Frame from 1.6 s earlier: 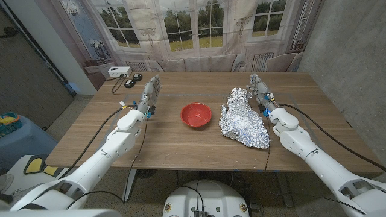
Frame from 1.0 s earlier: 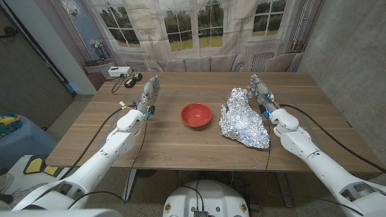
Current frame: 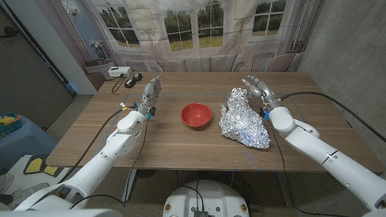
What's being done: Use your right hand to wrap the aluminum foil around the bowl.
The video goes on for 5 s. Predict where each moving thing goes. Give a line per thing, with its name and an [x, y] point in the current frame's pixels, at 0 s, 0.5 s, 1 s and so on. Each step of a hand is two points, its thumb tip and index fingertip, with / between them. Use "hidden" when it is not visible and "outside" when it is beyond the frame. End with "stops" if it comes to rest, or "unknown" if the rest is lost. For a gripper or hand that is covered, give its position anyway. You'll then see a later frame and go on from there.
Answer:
crumpled aluminum foil: [243, 121] [243, 121] [243, 121] [243, 122] [243, 123] [242, 122] [240, 118] [237, 113] [230, 108] [221, 106] [212, 104]
right robot hand: [242, 80]/[249, 76] [242, 88]/[249, 80] [242, 96]/[250, 84] [243, 101]/[252, 89] [243, 103]/[250, 94] [244, 103]/[248, 97] [245, 100]/[248, 94] [243, 94]/[246, 88] [238, 88]/[239, 81] [228, 86]/[229, 79] [219, 84]/[218, 77]

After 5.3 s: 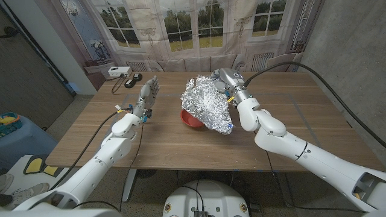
crumpled aluminum foil: [206, 103] [201, 105] [197, 108] [194, 112] [194, 115] [195, 113] [198, 109] [200, 110] [201, 106] stops
right robot hand: [213, 83]/[212, 75] [206, 86]/[204, 78] [201, 89]/[200, 81] [199, 93]/[196, 86] [197, 96]/[194, 90] [196, 100]/[194, 90] [196, 99]/[198, 87] [196, 98]/[198, 86] [195, 100]/[198, 85] [192, 103]/[195, 84] [190, 105]/[191, 85]

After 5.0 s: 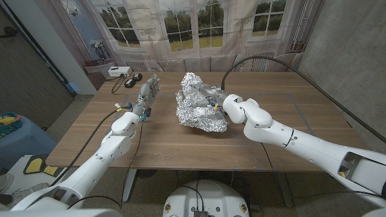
crumpled aluminum foil: [199, 106] [197, 108] [196, 108] [195, 108] [195, 108] [195, 110] [198, 111] [198, 110] [202, 112] stops
right robot hand: [190, 105]/[191, 85] [190, 108]/[190, 87] [192, 105]/[191, 91] [192, 102]/[190, 93] [189, 104]/[185, 94] [187, 112]/[183, 102] [187, 118]/[184, 109] [190, 119]/[185, 110] [192, 118]/[188, 109] [194, 104]/[191, 96] [190, 96]/[188, 87]

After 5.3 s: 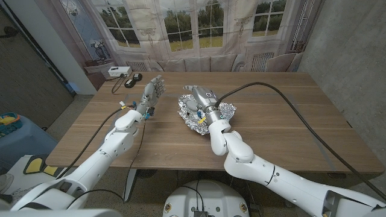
right robot hand: [183, 99]/[183, 87] [193, 103]/[198, 89] [201, 104]/[209, 93] [201, 106]/[210, 97] [200, 108]/[208, 100] [200, 110]/[207, 101] [200, 110]/[206, 101] [200, 110]/[206, 100] [202, 110]/[208, 101] stops

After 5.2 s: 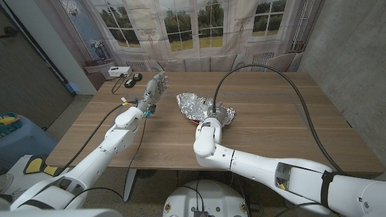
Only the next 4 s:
right robot hand: [203, 111]/[209, 100] [204, 111]/[213, 98] [203, 107]/[213, 95] [202, 103]/[214, 89] [201, 97]/[214, 84] [202, 91]/[215, 80] [205, 85]/[216, 75] [208, 80]/[218, 72] [212, 76]/[220, 70]

